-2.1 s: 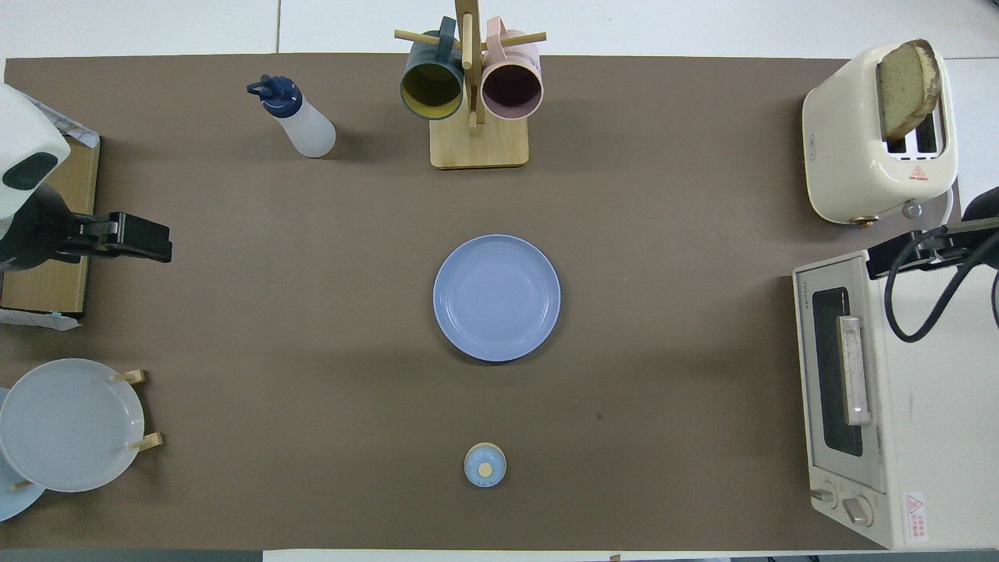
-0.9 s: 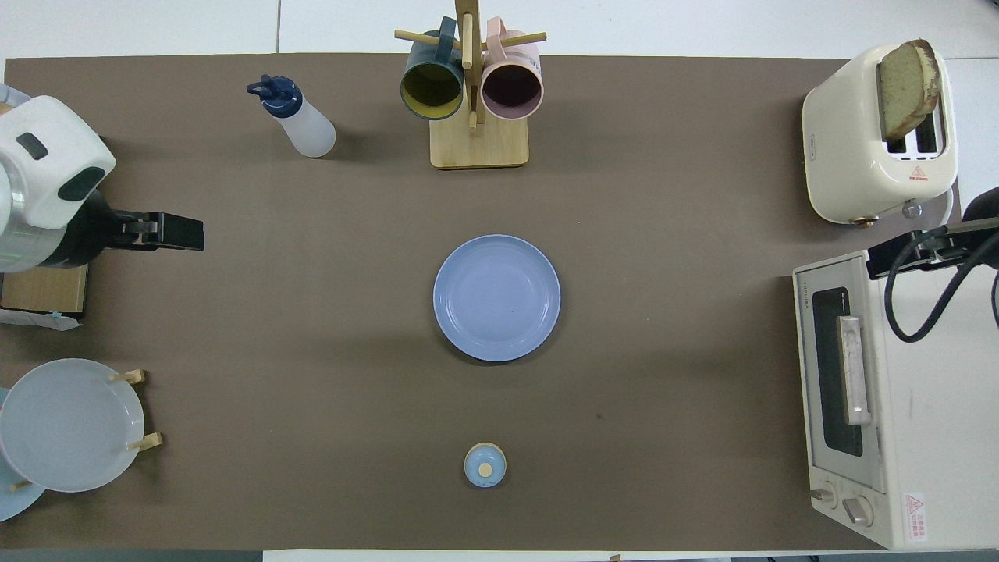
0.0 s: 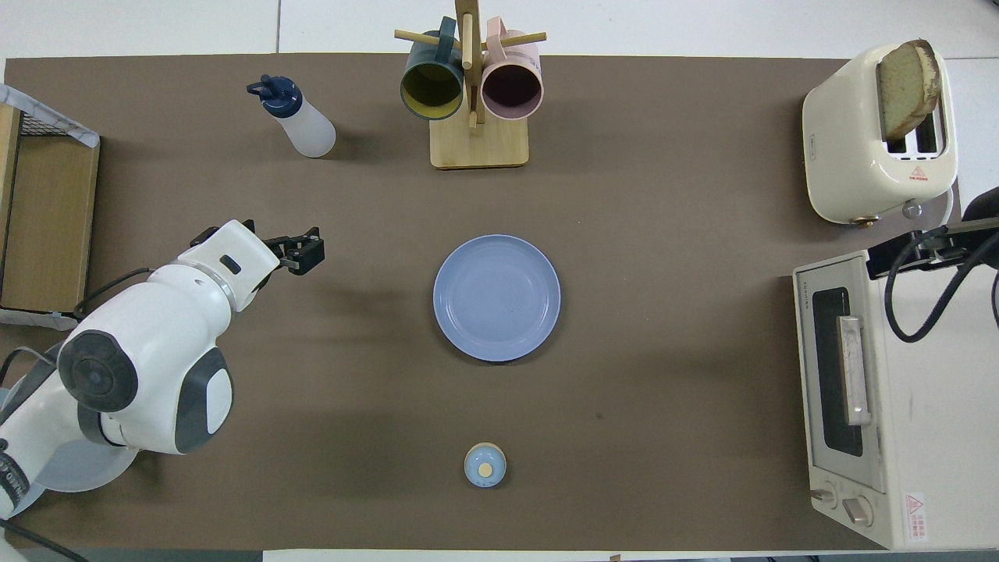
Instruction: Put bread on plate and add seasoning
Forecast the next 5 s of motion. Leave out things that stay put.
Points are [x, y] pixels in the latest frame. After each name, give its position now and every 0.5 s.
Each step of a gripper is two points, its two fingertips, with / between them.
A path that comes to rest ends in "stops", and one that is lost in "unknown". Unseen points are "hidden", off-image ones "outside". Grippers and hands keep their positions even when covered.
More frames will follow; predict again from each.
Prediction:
robot's left gripper: [312, 229]/[252, 223] [325, 215]/[271, 213] [336, 187]/[282, 189] [344, 171]/[288, 173] [336, 144]/[280, 145] [335, 132]/[279, 134] [323, 121]/[267, 125] [324, 122]/[268, 127] [327, 117]/[271, 122] [327, 113]/[272, 118] [334, 115]/[280, 120]
robot's right gripper: [957, 260]/[874, 269] [957, 260]/[874, 269] [957, 260]/[874, 269] [957, 260]/[874, 269] [957, 260]/[874, 269] [957, 260]/[874, 269] [957, 260]/[874, 269] [957, 260]/[874, 269] [957, 260]/[874, 269] [944, 245]/[863, 260] [973, 111]/[891, 132]

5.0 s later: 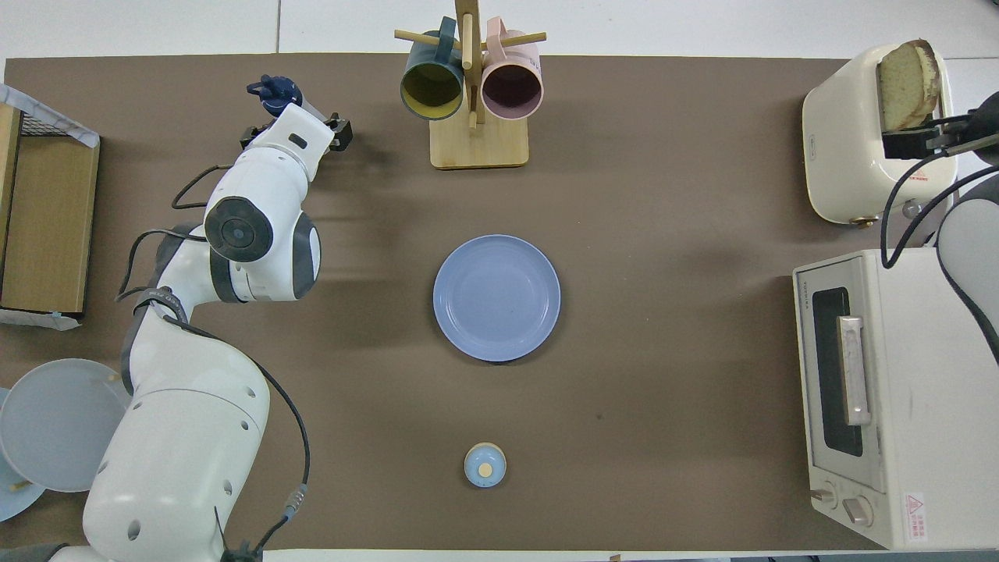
white squeeze bottle with blue cap: [298, 120] [301, 119] [299, 116] [294, 107] [283, 109] [271, 143] [294, 223] [338, 303] [341, 343] [313, 353] [290, 354]
slice of bread: [907, 91] [907, 91] [909, 89] [911, 86] [798, 142] [615, 243] [563, 274] [527, 283] [498, 281] [475, 287] [487, 291]
robot's left gripper: [334, 116]/[280, 120] [327, 119]/[288, 122] [320, 117]/[289, 120] [313, 107]/[284, 107] [305, 119]/[274, 112] [291, 168]/[263, 150] [264, 261]/[248, 229] [337, 340]/[329, 304] [326, 376]/[322, 339] [297, 381]/[295, 345] [277, 380]/[275, 345]
robot's right gripper: [973, 109]/[891, 130] [981, 66]/[901, 89] [939, 62]/[907, 76] [981, 34]/[974, 39] [813, 104]/[807, 109] [627, 213]/[621, 216] [575, 245]/[570, 247] [532, 258]/[527, 259] [499, 256]/[494, 257] [488, 270]/[483, 271] [506, 275]/[501, 277]

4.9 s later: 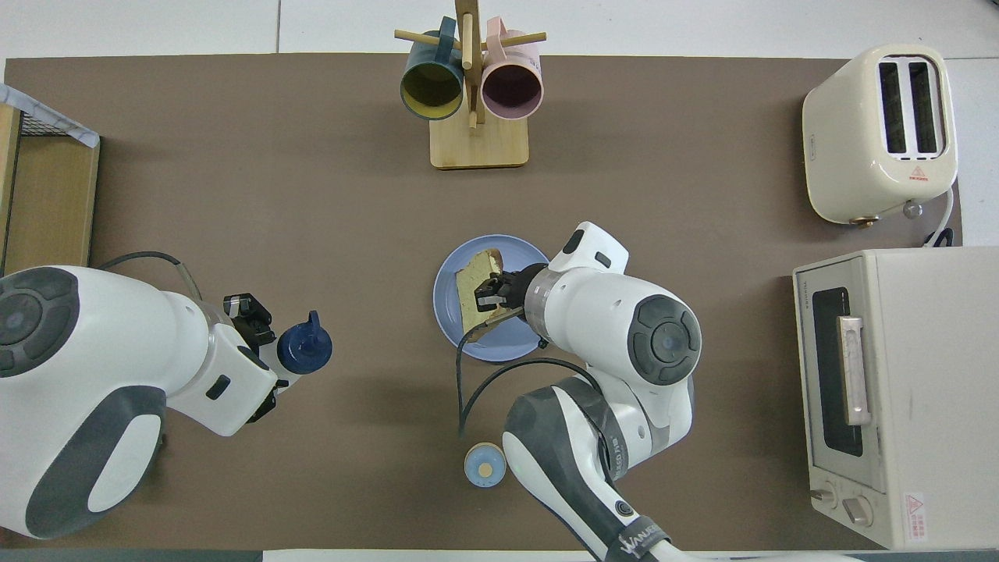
white squeeze bottle with blue cap: [290, 354] [287, 354] [287, 354] [289, 353] [324, 357] [342, 357] [342, 357] [342, 357] [341, 357] [336, 351] [333, 344]
slice of bread: [481, 292] [504, 287] [514, 290] [514, 290] [514, 290] [514, 290] [514, 290] [514, 290] [514, 290] [514, 290] hidden
robot's left gripper: [279, 380]/[277, 345] [277, 380]/[274, 345] [277, 379]/[274, 344] [279, 377]/[276, 341] [309, 383]/[305, 347] [327, 385]/[323, 349] [327, 384]/[322, 348] [326, 384]/[321, 348] [326, 384]/[321, 348] [326, 380]/[320, 344] [324, 367]/[317, 331]
robot's right gripper: [499, 276]/[495, 278] [539, 267]/[514, 273] [568, 255]/[511, 267] [547, 267]/[479, 263] [434, 346]/[376, 334] [392, 371]/[348, 363] [396, 355]/[357, 348] [390, 346]/[358, 340] [390, 346]/[367, 342] [382, 339]/[371, 337] [372, 318]/[361, 314]

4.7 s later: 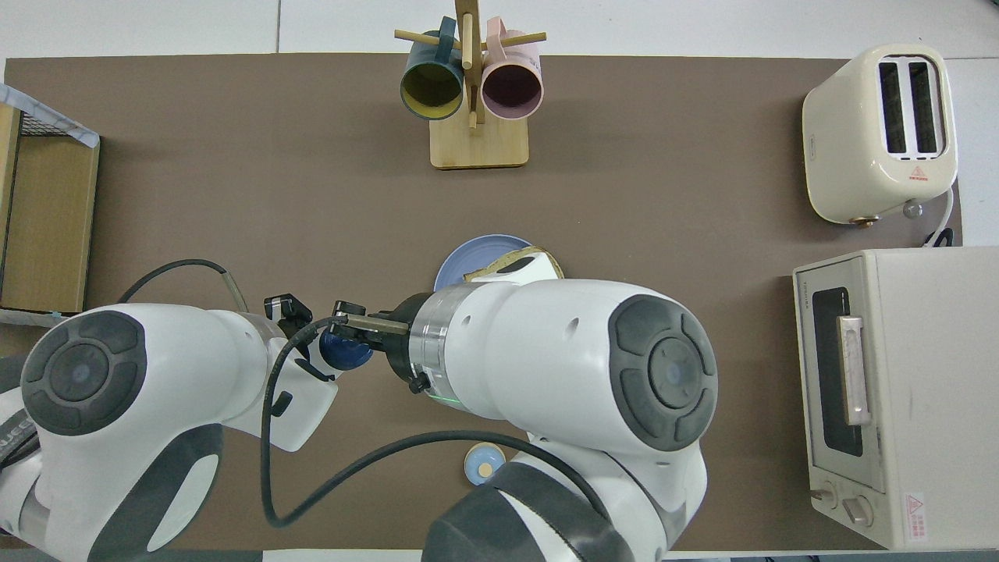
white squeeze bottle with blue cap: [332, 347] [334, 342] [339, 353] [340, 356] [346, 339] [390, 309] [396, 300] [397, 288] [399, 278] [413, 274] [404, 256]
robot's left gripper: [325, 375]/[319, 339] [324, 366]/[317, 330] [328, 378]/[321, 342] [328, 382]/[321, 346] [320, 362]/[313, 326] [373, 335]/[366, 300] [380, 320]/[376, 288] [366, 290]/[363, 258] [370, 288]/[372, 256] [389, 286]/[396, 255] [369, 259]/[376, 229]
robot's right gripper: [372, 330]/[361, 327] [379, 302]/[369, 297] [392, 273]/[374, 260] [618, 247]/[548, 224] [860, 247]/[781, 241] [989, 270]/[904, 267] [972, 266]/[886, 268] stops

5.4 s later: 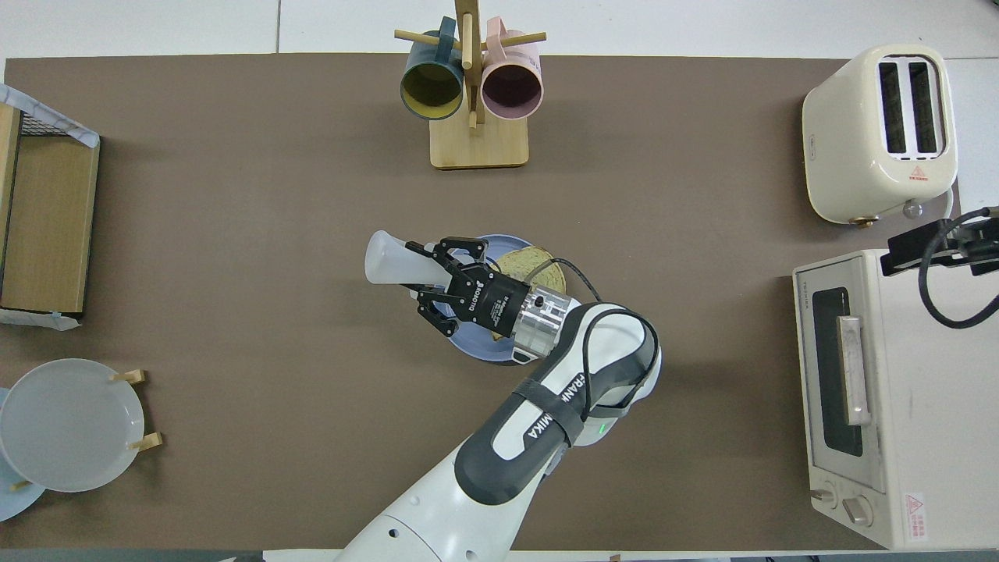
white squeeze bottle with blue cap: [423, 269] [410, 256] [397, 246] [405, 252] [375, 222] [297, 180] [276, 141] [275, 125] [299, 139] [309, 145] [309, 145]
robot's left gripper: [397, 275]/[406, 245] [378, 258]/[387, 228] [376, 255]/[384, 225] [379, 261]/[387, 231] [345, 230]/[350, 198] [286, 199]/[270, 167] [261, 151]/[230, 131] [293, 136]/[262, 130] [324, 143]/[296, 139] [329, 148]/[302, 141] [327, 150]/[304, 145]

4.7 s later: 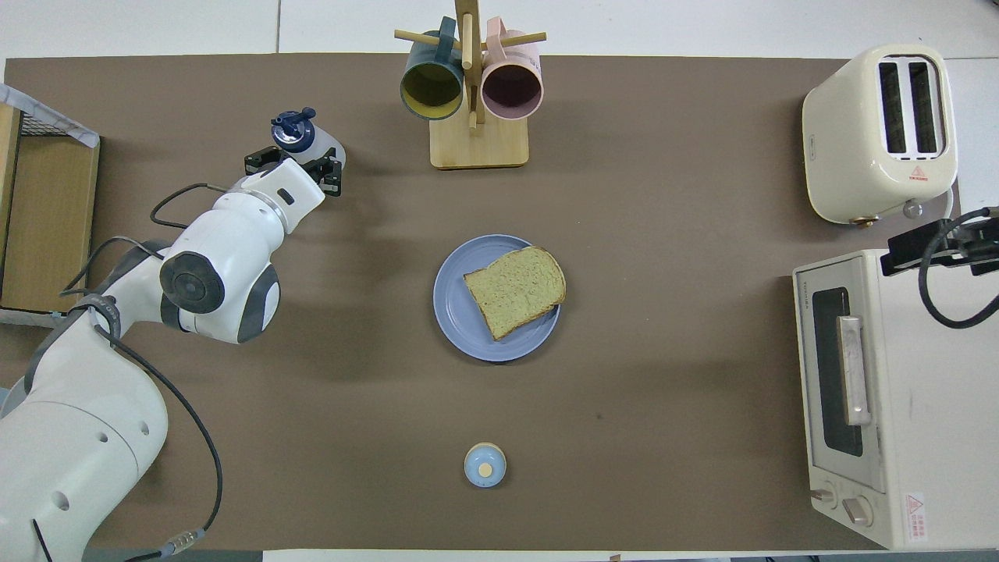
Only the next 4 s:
robot's left gripper: [329, 149]/[302, 143] [328, 150]/[304, 145] [335, 163]/[283, 151] [324, 178]/[268, 165] [362, 220]/[299, 206] [279, 215]/[201, 202] [101, 252]/[15, 229] [93, 253]/[6, 232] [47, 256]/outside

